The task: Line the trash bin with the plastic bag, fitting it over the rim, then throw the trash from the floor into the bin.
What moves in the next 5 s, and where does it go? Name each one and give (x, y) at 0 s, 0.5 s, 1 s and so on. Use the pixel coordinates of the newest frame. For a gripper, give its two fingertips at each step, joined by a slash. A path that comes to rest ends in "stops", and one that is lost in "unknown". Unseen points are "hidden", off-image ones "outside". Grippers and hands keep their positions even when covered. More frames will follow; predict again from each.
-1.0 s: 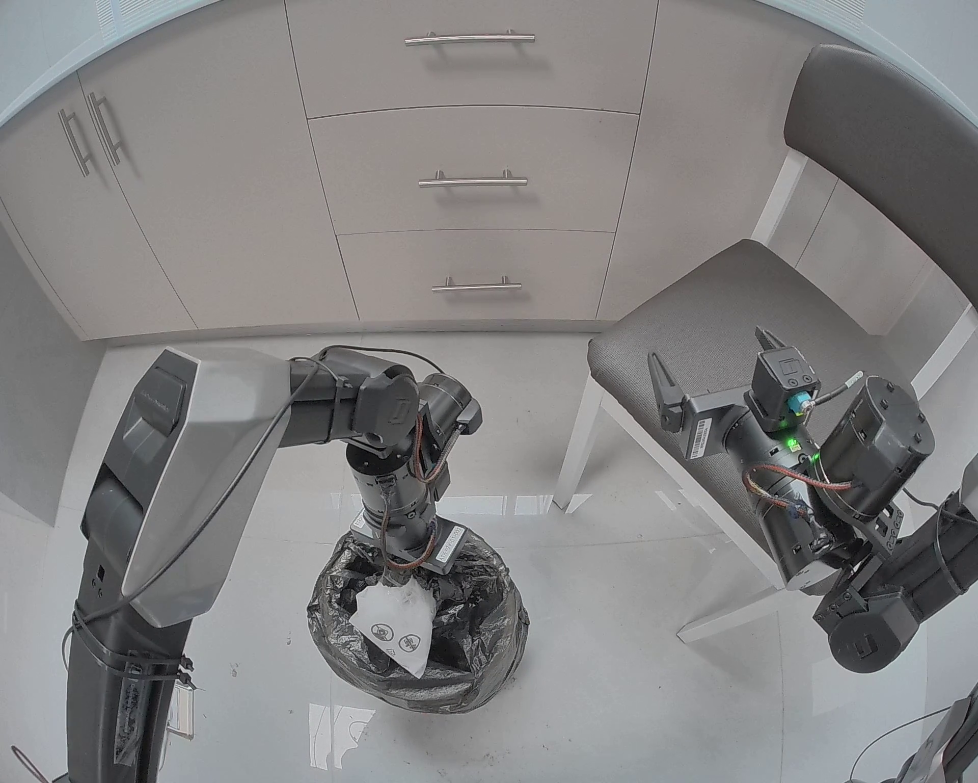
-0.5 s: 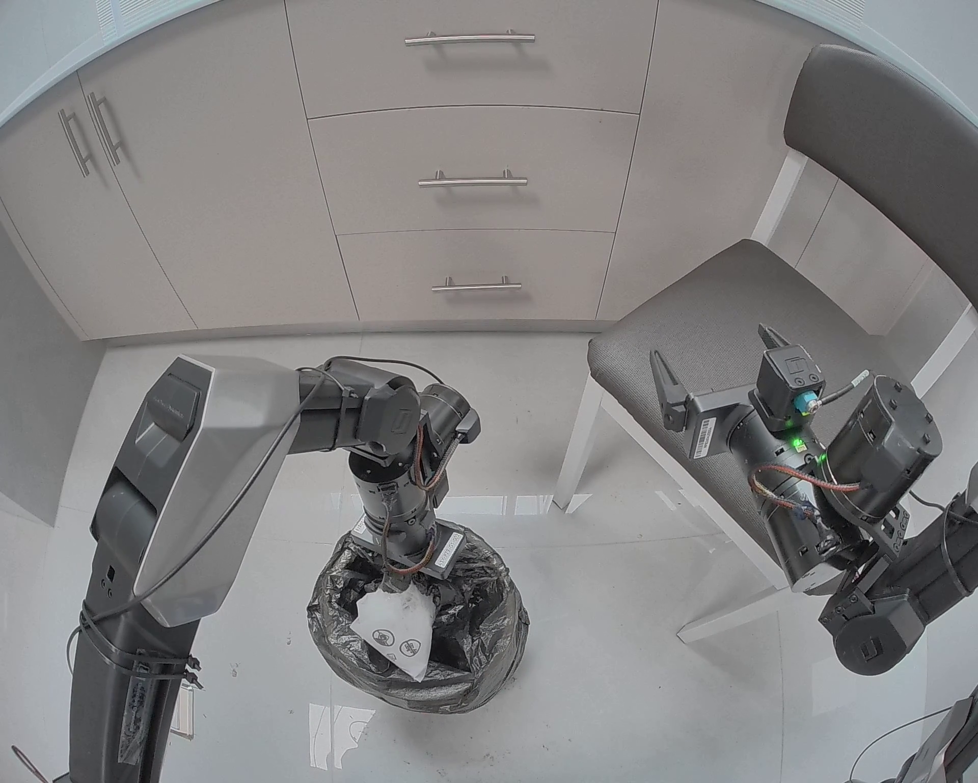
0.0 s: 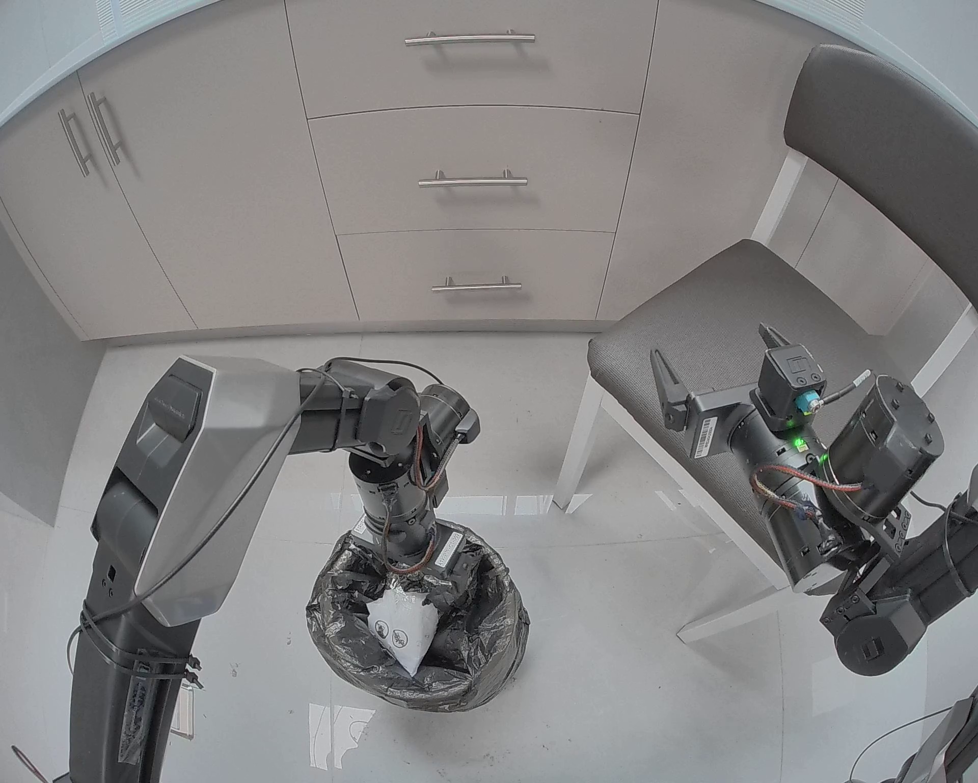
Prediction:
robot's left gripper: (385, 560)/(457, 590) (404, 563)/(426, 573) (414, 576)/(417, 578) (422, 586)/(424, 587) (425, 606)/(428, 607) (422, 607)/(424, 608) (424, 608)/(427, 609) (425, 529)/(429, 530) (380, 443)/(384, 445) (145, 380)/(149, 383) outside
robot's right gripper: (656, 350)/(757, 330) (657, 353)/(758, 333) (659, 352)/(760, 332) (660, 349)/(760, 330) (656, 341)/(756, 324) (653, 347)/(753, 329) (674, 369)/(772, 350) (717, 390)/(811, 374) (816, 392)/(898, 387) (975, 401)/outside outside

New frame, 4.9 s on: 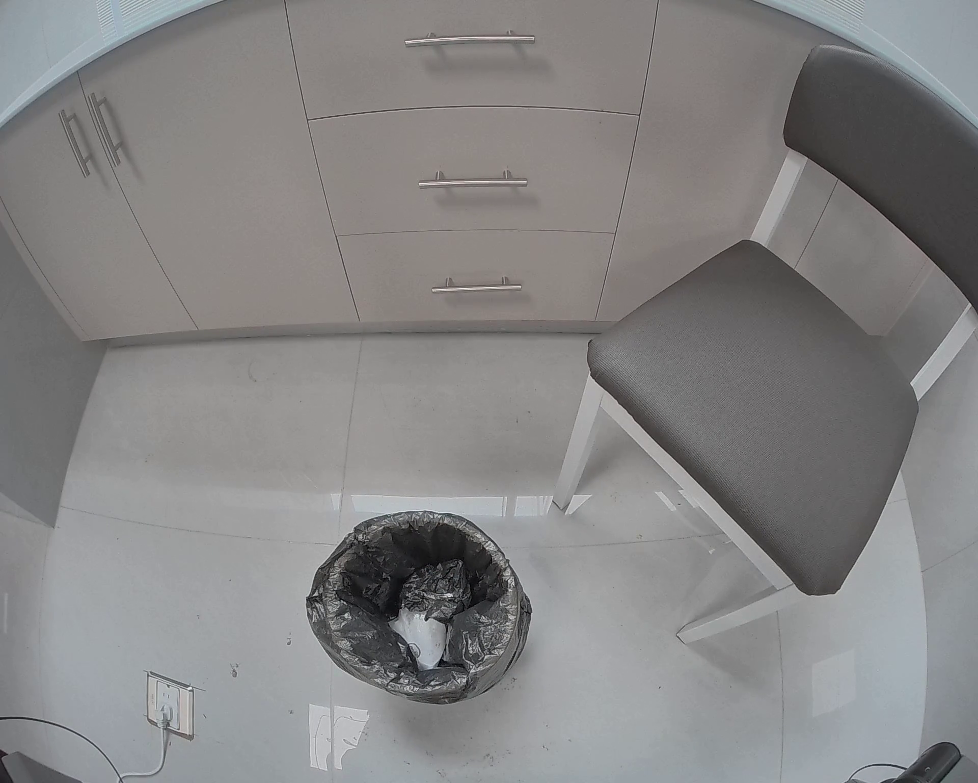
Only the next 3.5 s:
robot's left gripper: outside outside outside outside (41, 651)/(44, 652) (74, 673)/(77, 675) stops
robot's right gripper: outside outside outside outside (947, 631)/outside (928, 648)/outside (931, 645)/outside (928, 649)/(977, 626)

